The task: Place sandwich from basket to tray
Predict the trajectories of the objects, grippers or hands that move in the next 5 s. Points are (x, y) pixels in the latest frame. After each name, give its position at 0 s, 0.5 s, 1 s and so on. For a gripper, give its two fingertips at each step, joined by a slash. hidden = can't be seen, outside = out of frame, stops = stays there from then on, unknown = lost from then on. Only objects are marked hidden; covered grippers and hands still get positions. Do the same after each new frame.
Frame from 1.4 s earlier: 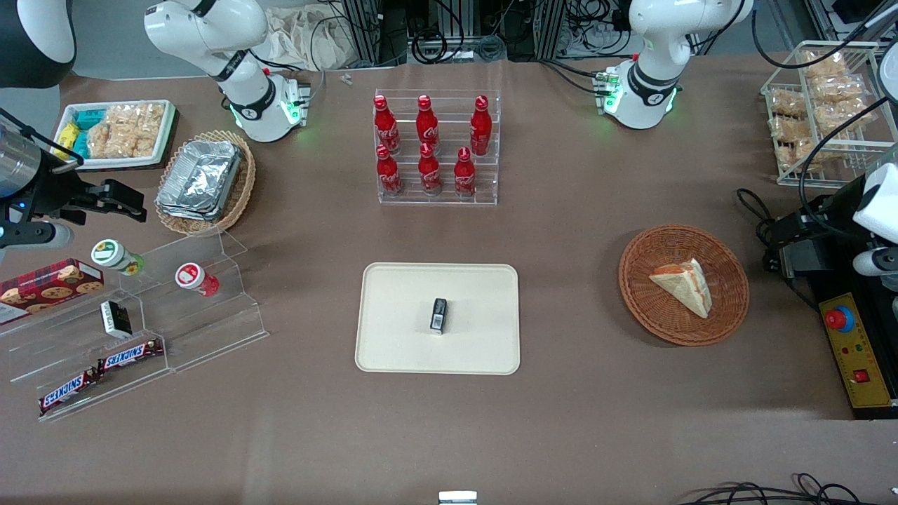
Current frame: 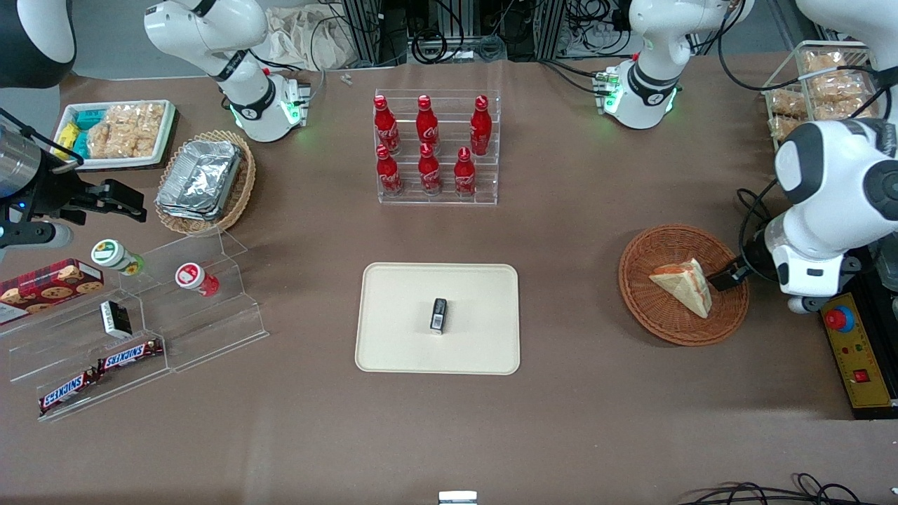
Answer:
wrapped triangular sandwich: (685, 286) (685, 286) (685, 286) (685, 286) (693, 294) (726, 285) (662, 285) hidden hidden hidden hidden
gripper: (718, 287)/(747, 259) (694, 289)/(716, 261) (686, 291)/(707, 263) (678, 291)/(695, 266) (690, 294)/(698, 283) (730, 280)/(737, 274) (660, 275)/(670, 271) (536, 292)/(546, 291) (494, 292)/(502, 291) (492, 301)/(500, 301) (479, 308)/(514, 306)

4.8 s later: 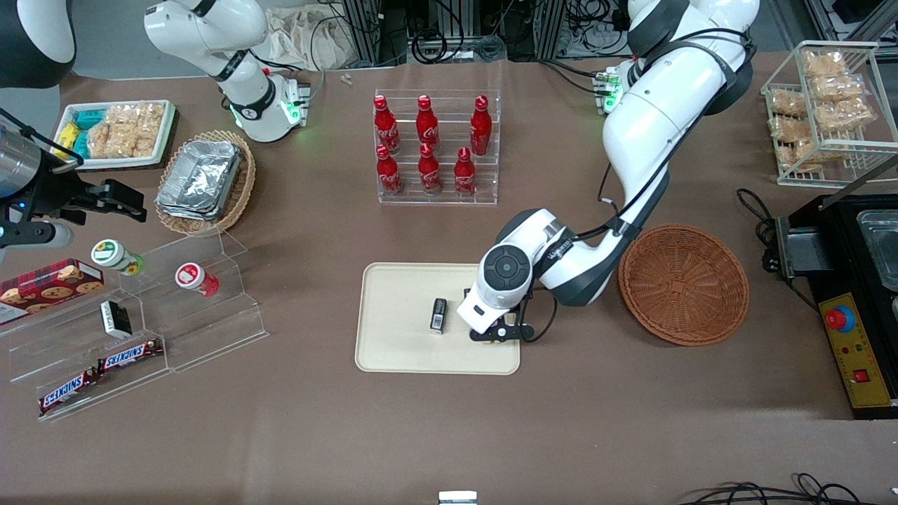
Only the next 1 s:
gripper: (484, 306)/(508, 304) (513, 306)/(557, 301) (610, 283)/(660, 277)

